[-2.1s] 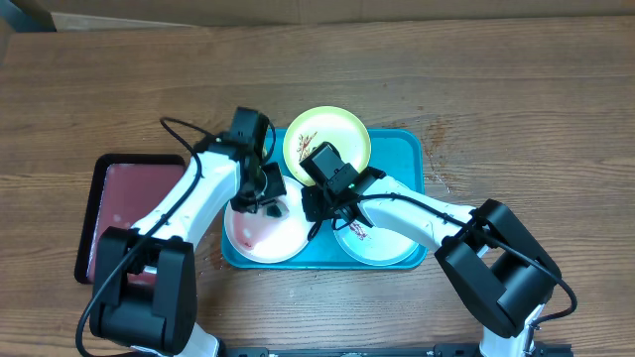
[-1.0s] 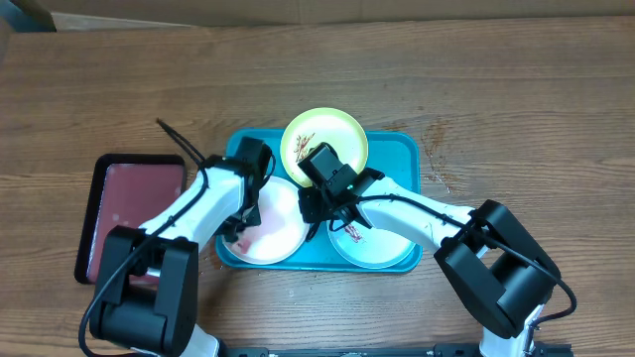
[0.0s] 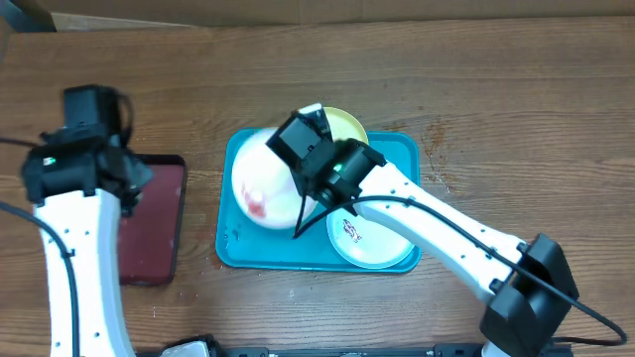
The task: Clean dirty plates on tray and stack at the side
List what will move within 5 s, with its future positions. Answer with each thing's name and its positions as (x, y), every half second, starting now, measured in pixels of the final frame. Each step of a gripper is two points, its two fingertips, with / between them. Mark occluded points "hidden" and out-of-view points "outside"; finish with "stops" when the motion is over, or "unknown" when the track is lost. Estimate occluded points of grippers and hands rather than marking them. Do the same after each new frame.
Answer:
pale pink plate: (273, 178) (271, 117) (276, 151) (276, 176) (272, 197) (268, 208) (271, 213) (274, 209) (273, 206) (271, 203) (268, 202)
yellow plate: (324, 149) (324, 149) (324, 149) (324, 149) (325, 147) (327, 141) (327, 140) stops
small green sponge: (129, 203) (137, 228) (156, 218) (203, 202) (238, 203) (247, 217) (248, 223) (248, 224) (249, 222) (250, 219) (239, 207)
robot's left gripper: (114, 194)/(114, 194) (125, 221)/(125, 221) (133, 216)/(133, 215) (205, 186)/(205, 186) (245, 202)/(245, 202) (243, 210)/(243, 210) (242, 211)/(242, 211) (241, 213)/(241, 213) (241, 210)/(241, 210) (242, 206)/(243, 206) (245, 213)/(245, 213)
robot's right gripper: (322, 157)/(322, 157) (304, 117)/(304, 117) (311, 153)/(311, 153) (325, 181)/(325, 181) (319, 191)/(319, 191) (311, 203)/(311, 203) (317, 208)/(317, 208) (320, 209)/(320, 209) (316, 205)/(316, 205) stops

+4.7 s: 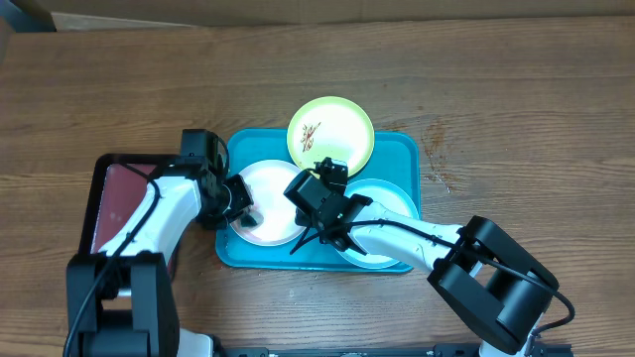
pale pink plate: (270, 202) (267, 202) (265, 202) (266, 202) (267, 198) (266, 203) (274, 175) (286, 149) (299, 138) (313, 127) (405, 128)
small green sponge: (250, 218) (232, 199) (224, 180) (257, 208) (243, 210) (222, 166) (170, 183) (138, 207) (148, 214) (158, 221) (159, 221)
robot's left gripper: (244, 211)/(244, 211) (235, 207)/(236, 207) (218, 165)/(218, 165) (259, 195)/(260, 195) (233, 206)/(233, 206) (214, 155)/(214, 155) (140, 168)/(140, 168) (142, 214)/(142, 213) (148, 216)/(148, 216) stops
robot's right gripper: (315, 205)/(315, 205) (313, 204)/(313, 204) (312, 205)/(312, 205) (312, 205)/(312, 205) (312, 206)/(312, 206) (313, 206)/(313, 206) (319, 194)/(319, 194) (324, 122)/(324, 122) (310, 113)/(310, 113) (344, 120)/(344, 120) (435, 121)/(435, 121)

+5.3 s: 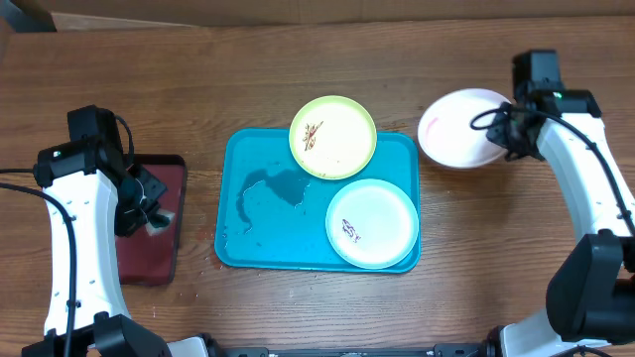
pale pink plate: (467, 128) (475, 151) stops
yellow plate: (332, 137) (332, 137) (332, 137) (332, 137) (332, 137) (319, 148) (296, 169) (280, 189) (272, 198) stops
small green sponge: (160, 221) (160, 219) (161, 219) (161, 219) (161, 219) (163, 216) (183, 210) (221, 205) (254, 206) (270, 212) (252, 211)
robot's left gripper: (149, 215)/(150, 215) (151, 213)/(151, 213) (150, 212)/(151, 212) (151, 212)/(151, 212) (151, 212)/(151, 212) (151, 212)/(151, 212) (176, 200)/(176, 200) (215, 191)/(215, 190) (250, 194)/(250, 194) (267, 206)/(268, 206) (242, 210)/(242, 210)
robot's right gripper: (513, 142)/(513, 142) (504, 156)/(519, 165) (400, 130)/(421, 134) (375, 137)/(397, 144) (362, 151)/(383, 158) (364, 157)/(366, 158) (317, 177)/(318, 177) (315, 193)/(318, 193) (315, 199)/(316, 199) stops

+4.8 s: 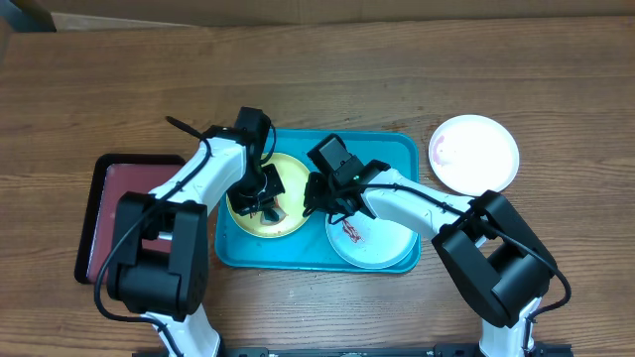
yellow plate: (271, 195) (270, 197) (269, 197) (270, 199) (271, 199) (271, 199) (271, 198) (291, 172) (324, 129) (342, 104) (341, 108)
small green sponge: (272, 214) (230, 208) (277, 176) (253, 200) (237, 215) (233, 217) (229, 219) (221, 210) (211, 194) (207, 184) (211, 182)
robot's left gripper: (265, 207)/(266, 207) (224, 200)/(224, 200) (274, 166)/(274, 166) (261, 196)/(261, 196) (224, 200)/(225, 200) (290, 196)/(290, 196) (239, 218)/(239, 218) (216, 185)/(217, 185) (204, 172)/(205, 171) stops
robot's right gripper: (314, 200)/(314, 200) (314, 202)/(314, 202) (315, 201)/(315, 201) (315, 201)/(315, 201) (315, 201)/(315, 201) (315, 200)/(315, 200) (315, 200)/(315, 200) (317, 199)/(317, 199) (343, 140)/(343, 140) (373, 95)/(373, 95) (359, 98)/(360, 98)

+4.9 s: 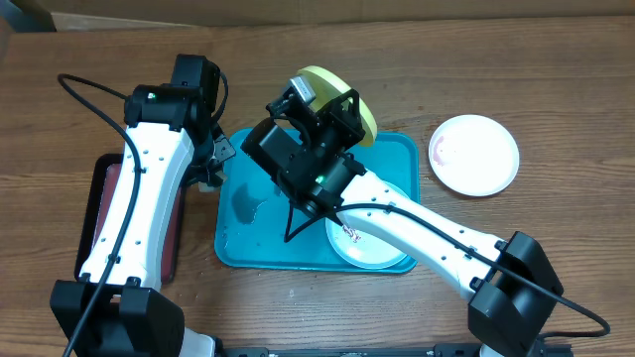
yellow plate: (336, 106) (359, 115) (392, 124) (468, 130) (489, 147) (474, 155) stops
light blue plate: (372, 223) (372, 223) (372, 223) (372, 223) (372, 223) (372, 223) (372, 223) (372, 223) (366, 224) (334, 209) (315, 207)
small green sponge: (210, 182) (212, 182) (214, 182) (216, 182) (219, 181) (222, 178) (223, 178) (223, 178) (224, 178) (230, 178) (245, 182)
robot's left gripper: (205, 171)/(205, 170) (205, 171)/(205, 170) (207, 170)/(207, 170) (209, 170)/(209, 170) (212, 170)/(212, 169) (216, 167)/(216, 167) (217, 167)/(217, 167) (217, 167)/(217, 167) (218, 167)/(218, 167) (223, 168)/(223, 167) (245, 168)/(245, 168)
robot's right gripper: (359, 98)/(359, 98) (379, 107)/(379, 107) (440, 121)/(440, 121) (532, 142)/(532, 142) (522, 168)/(532, 176) (445, 163)/(461, 170) (387, 198)/(405, 190) (389, 194)/(406, 184) (394, 207)/(404, 202) (374, 198)/(374, 198) (343, 204)/(343, 204)

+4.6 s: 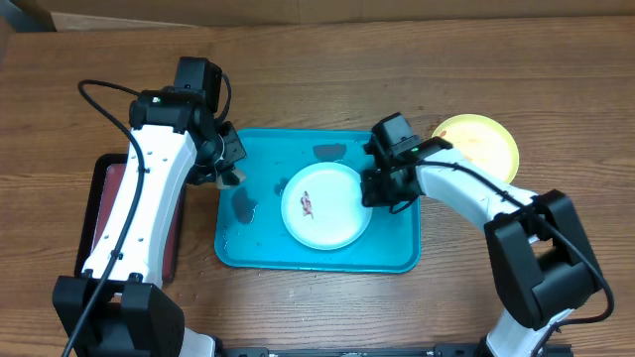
light blue plate: (326, 205) (312, 208) (297, 210) (286, 213) (285, 219) (284, 221) (283, 221) (284, 221) (284, 222) (284, 223) (286, 214)
small green sponge: (231, 178) (249, 183) (267, 188) (280, 196) (280, 216) (286, 222) (255, 231) (280, 212) (258, 202) (219, 197) (184, 196)
robot's left gripper: (225, 168)/(225, 168) (254, 167)/(254, 167) (264, 164)/(265, 164) (277, 183)/(278, 183) (282, 204)/(282, 204) (285, 212)/(285, 212) (246, 227)/(246, 227) (282, 191)/(282, 191) (268, 223)/(268, 223) (223, 210)/(223, 210) (158, 187)/(159, 187)
robot's right gripper: (367, 198)/(367, 198) (340, 206)/(340, 206) (337, 205)/(337, 205) (329, 206)/(329, 206) (327, 206)/(328, 206) (328, 207)/(328, 207) (327, 208)/(327, 208) (327, 209)/(327, 209) (327, 209)/(327, 209) (328, 210)/(328, 210) (326, 203)/(326, 203)

